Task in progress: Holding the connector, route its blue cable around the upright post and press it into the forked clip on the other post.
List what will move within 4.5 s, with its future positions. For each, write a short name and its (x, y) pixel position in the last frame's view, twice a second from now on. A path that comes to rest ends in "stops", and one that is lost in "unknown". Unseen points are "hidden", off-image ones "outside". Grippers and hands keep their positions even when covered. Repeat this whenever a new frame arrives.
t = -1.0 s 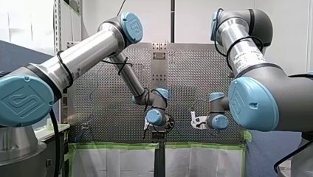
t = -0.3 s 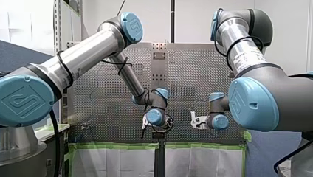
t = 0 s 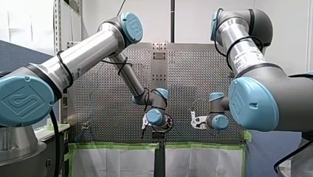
robot's left gripper: (168, 124) (168, 125) (169, 116) (163, 113) (159, 110) (155, 102) (150, 96) (144, 94) (140, 88) (140, 82)

